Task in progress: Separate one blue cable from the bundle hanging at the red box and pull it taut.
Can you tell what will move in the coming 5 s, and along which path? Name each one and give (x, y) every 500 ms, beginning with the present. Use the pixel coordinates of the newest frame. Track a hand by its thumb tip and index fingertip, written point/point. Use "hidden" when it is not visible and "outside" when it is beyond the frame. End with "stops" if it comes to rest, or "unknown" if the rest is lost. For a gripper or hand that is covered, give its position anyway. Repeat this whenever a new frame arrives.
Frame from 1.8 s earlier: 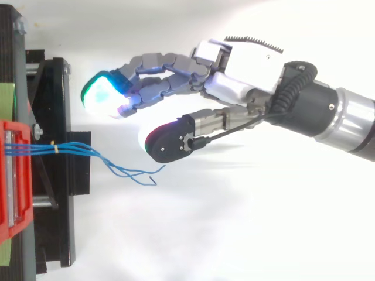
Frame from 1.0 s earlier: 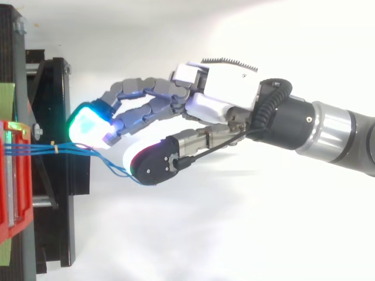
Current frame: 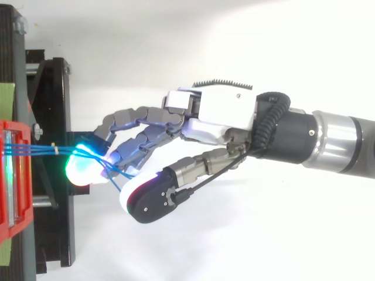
single blue cable: (81, 149) (84, 138) (87, 127) (91, 116) (104, 118) (105, 124) (104, 125) (102, 123) (100, 120) (100, 117) (100, 113)
blue cable bundle with yellow tie: (85, 158) (88, 153) (92, 149) (96, 144) (120, 160) (122, 167) (115, 166) (102, 165) (96, 163) (94, 161) (93, 160)
five-fingered robot hand: (126, 207)/(80, 177) (124, 188)/(83, 165) (122, 170)/(86, 152) (120, 151)/(89, 139) (116, 158)/(103, 155) (117, 171)/(103, 164) (119, 177)/(105, 164) (123, 181)/(111, 160) (121, 162)/(114, 157) (117, 150)/(108, 152) (117, 152)/(106, 150)

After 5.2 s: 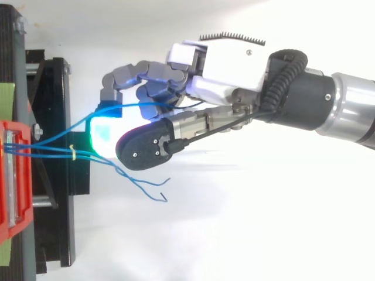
single blue cable: (100, 111) (99, 93) (98, 76) (91, 54) (94, 57) (96, 60) (98, 63) (99, 66) (98, 60) (95, 57) (93, 52)
blue cable bundle with yellow tie: (93, 160) (93, 158) (93, 157) (93, 145) stops
five-fingered robot hand: (118, 152)/(108, 151) (134, 120)/(122, 124) (150, 88)/(137, 98) (149, 59)/(136, 73) (135, 84)/(122, 85) (131, 82)/(117, 88) (132, 62)/(120, 84) (133, 43)/(122, 80) (133, 55)/(129, 74) (142, 19)/(137, 61) (136, 42)/(130, 55)

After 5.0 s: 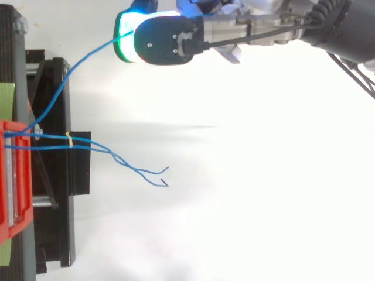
single blue cable: (93, 52) (94, 53) (96, 59) (98, 61) (99, 64) (99, 64) (98, 61) (97, 59) (95, 54) (93, 49) (91, 46)
blue cable bundle with yellow tie: (93, 148) (93, 148) (91, 151) (91, 153) (90, 155) (90, 155) (91, 153) (91, 151) (91, 148) stops
five-fingered robot hand: (136, 42)/(130, 55) (134, 29)/(131, 55) (132, 39)/(129, 56) (140, 50)/(132, 59) (136, 50)/(132, 60) (136, 52)/(132, 61) (137, 56)/(131, 62) (139, 54)/(131, 60) (140, 27)/(133, 48) (141, 0)/(136, 36) (140, 8)/(137, 29)

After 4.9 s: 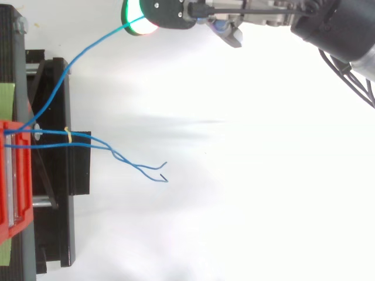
single blue cable: (91, 46) (91, 46) (91, 47) (92, 49) (93, 52) (91, 49) (92, 53) (94, 57) (101, 71) (116, 94) (120, 107)
blue cable bundle with yellow tie: (92, 144) (91, 149) (91, 149) (90, 150) (90, 156) (90, 155) (89, 157) (88, 160) (86, 171) (82, 191) (79, 201)
five-fingered robot hand: (141, 4)/(138, 27) (135, 28)/(134, 36) (135, 21)/(134, 38) (134, 26)/(134, 39) (137, 47)/(132, 42) (136, 26)/(131, 47) (135, 31)/(130, 46) (134, 36)/(129, 47) (138, 52)/(134, 67) (147, 79)/(144, 92) (147, 96)/(147, 102)

